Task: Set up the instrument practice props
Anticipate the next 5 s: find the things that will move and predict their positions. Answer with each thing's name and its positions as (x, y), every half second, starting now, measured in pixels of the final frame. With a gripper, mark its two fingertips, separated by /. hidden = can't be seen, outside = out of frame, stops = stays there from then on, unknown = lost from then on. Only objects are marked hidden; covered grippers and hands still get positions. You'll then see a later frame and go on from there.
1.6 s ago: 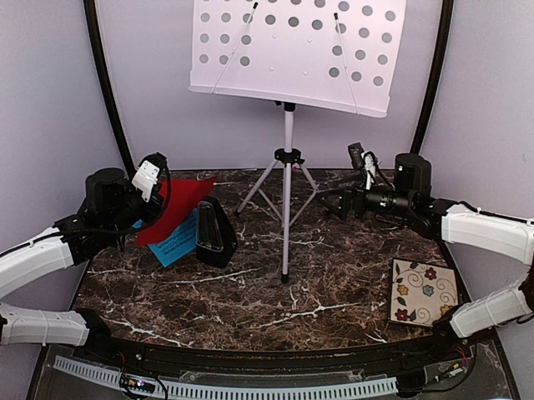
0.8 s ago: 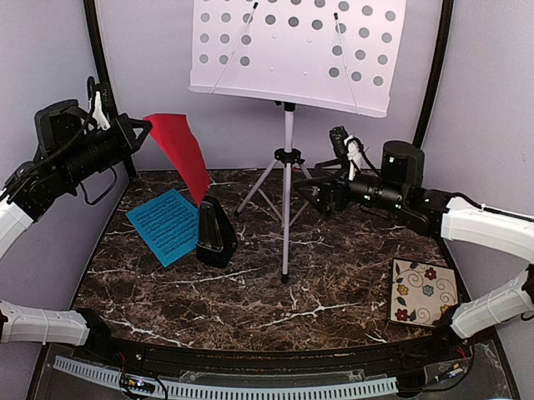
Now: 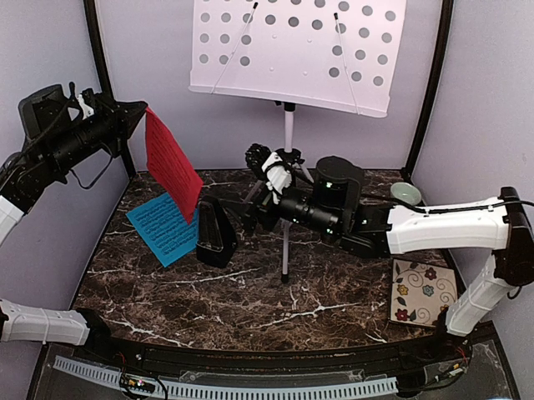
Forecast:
red sheet music: (171, 163) (178, 163) (184, 162) (209, 158) (255, 180) (258, 218) (248, 226) (241, 215) (245, 199) (251, 188) (257, 179)
robot's left gripper: (146, 105)/(146, 105) (145, 99)/(145, 98) (150, 96)/(150, 96) (144, 116)/(146, 81) (149, 115)/(159, 121) (188, 177)/(188, 198) (191, 177)/(187, 200) (204, 194)/(202, 198) (205, 174)/(205, 175) (212, 166)/(212, 167) (218, 154)/(218, 154)
robot's right gripper: (220, 202)/(248, 166) (195, 213)/(222, 174) (197, 177)/(209, 166) (228, 158)/(228, 158) (288, 176)/(288, 176) (298, 219)/(298, 219) (301, 212)/(301, 212) (300, 196)/(300, 196) (300, 211)/(309, 183) (299, 204)/(302, 192) (300, 188)/(301, 187)

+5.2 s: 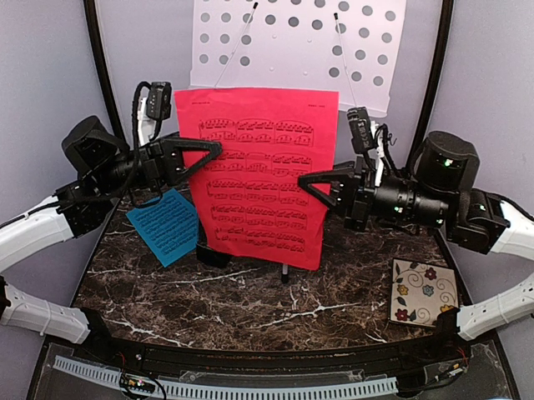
red sheet music: (258, 175) (321, 76) (327, 42) (327, 36) (320, 31) (320, 30) (312, 26) (284, 31) (257, 36) (245, 38) (241, 36)
robot's left gripper: (222, 143)/(219, 146) (185, 70)/(194, 74) (219, 39)/(237, 44) (234, 39)/(247, 44) (243, 42)/(244, 42) (240, 42)/(241, 42) (244, 41)/(245, 42) (247, 44)/(248, 44) stops
robot's right gripper: (300, 178)/(300, 178) (366, 77)/(366, 77) (372, 28)/(372, 28) (369, 23)/(369, 23) (358, 25)/(358, 25) (364, 20)/(364, 20) (359, 8)/(360, 8) (314, 20)/(314, 20) (288, 24)/(289, 24) (277, 23)/(277, 23) (275, 17)/(275, 16)

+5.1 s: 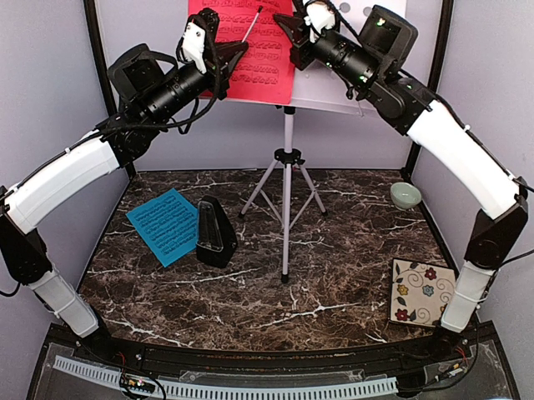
robot's left gripper: (246, 45)/(247, 46) (246, 45)/(247, 46) (242, 43)/(252, 50) (231, 46)/(247, 57) (189, 46)/(209, 53) (158, 50)/(173, 50) (135, 139)/(153, 131) (109, 212)/(122, 192) (120, 224)/(131, 206) (129, 216)/(136, 201) (147, 210)/(150, 202)
robot's right gripper: (275, 17)/(275, 17) (273, 15)/(273, 15) (268, 18)/(268, 18) (266, 19)/(274, 11) (277, 26)/(292, 14) (287, 42)/(303, 31) (309, 49)/(339, 37) (313, 108)/(339, 93) (316, 125)/(343, 108) (316, 126)/(342, 108) (311, 126)/(337, 108)

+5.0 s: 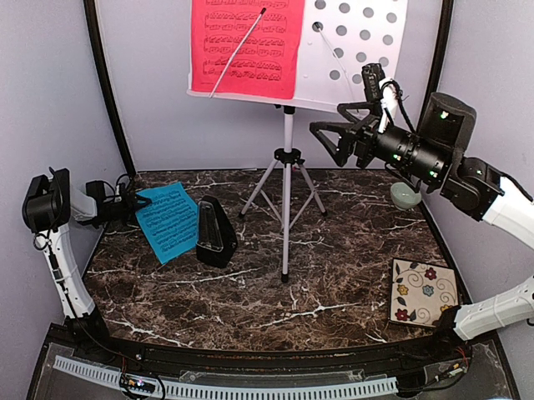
blue sheet music: (169, 221) (160, 208) (141, 155) (142, 154) (162, 175) (196, 213) (215, 225) (220, 199) (231, 187) (268, 208) (274, 239)
robot's left gripper: (147, 210)/(150, 202) (144, 188)/(144, 187) (128, 132)/(128, 132) (127, 139)/(127, 139) (143, 159)/(143, 159) (170, 194)/(170, 194) (186, 205)/(186, 205) (182, 185)/(182, 185) (189, 171)/(182, 181) (171, 147)/(184, 169) (226, 190)/(232, 239)
robot's right gripper: (311, 126)/(337, 108) (315, 136)/(339, 119) (308, 162)/(332, 143) (306, 169)/(330, 161) (294, 176)/(316, 168) (286, 194)/(299, 175) (280, 211)/(288, 189) (270, 228)/(276, 211) (286, 210)/(286, 210) (302, 210)/(302, 210) (291, 245)/(291, 245)

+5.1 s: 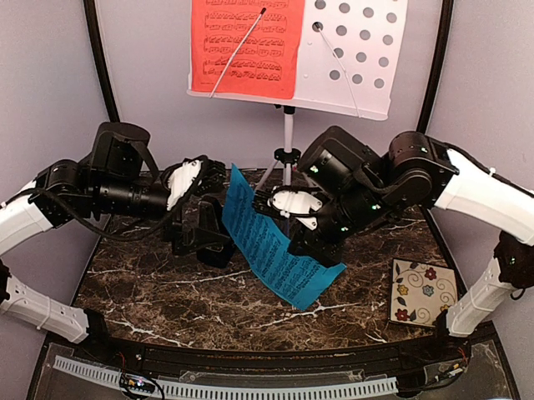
blue sheet music: (274, 246) (268, 257) (261, 258) (268, 242) (279, 215) (277, 224) (273, 240) (270, 218) (263, 158) (246, 105) (228, 54)
robot's left gripper: (223, 189)/(228, 240) (225, 190)/(225, 237) (224, 230)/(223, 233) (205, 206)/(205, 207) (213, 195)/(213, 196) (225, 177)/(230, 212) (251, 218)/(250, 244) (253, 237)/(253, 238) (231, 162)/(231, 162) (195, 62)/(195, 62) (189, 25)/(189, 25)
robot's right gripper: (291, 250)/(291, 250) (295, 254)/(295, 254) (293, 255)/(293, 255) (322, 247)/(340, 201) (327, 216)/(330, 210) (302, 214)/(302, 214) (298, 233)/(298, 233) (298, 241)/(305, 213) (354, 136)/(375, 118) (344, 62)/(370, 59) (328, 52)/(349, 49)

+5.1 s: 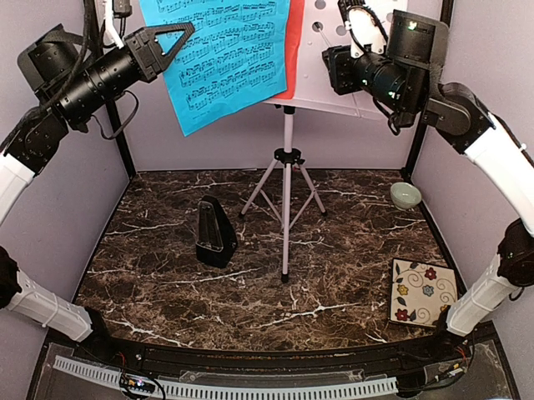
blue sheet music: (225, 46) (224, 34) (235, 27) (264, 21) (299, 34) (308, 39) (309, 39) (310, 38) (308, 35) (317, 38) (339, 44)
robot's left gripper: (191, 26)/(191, 26) (186, 14)/(187, 13) (201, 3)/(201, 3) (233, 3)/(234, 3) (277, 17)/(277, 17) (281, 17)/(283, 17) (278, 28)/(284, 27) (275, 38)/(275, 38) (274, 36)/(274, 36) (276, 36)/(277, 36) (274, 36)/(279, 37)
robot's right gripper: (325, 55)/(346, 51) (330, 56)/(336, 55) (342, 57)/(343, 57) (332, 55)/(333, 55) (326, 55)/(326, 55) (318, 58)/(329, 51) (333, 55)/(349, 48) (371, 45)/(384, 45) (357, 54)/(367, 54) (364, 51)/(364, 51) (387, 66)/(387, 66)

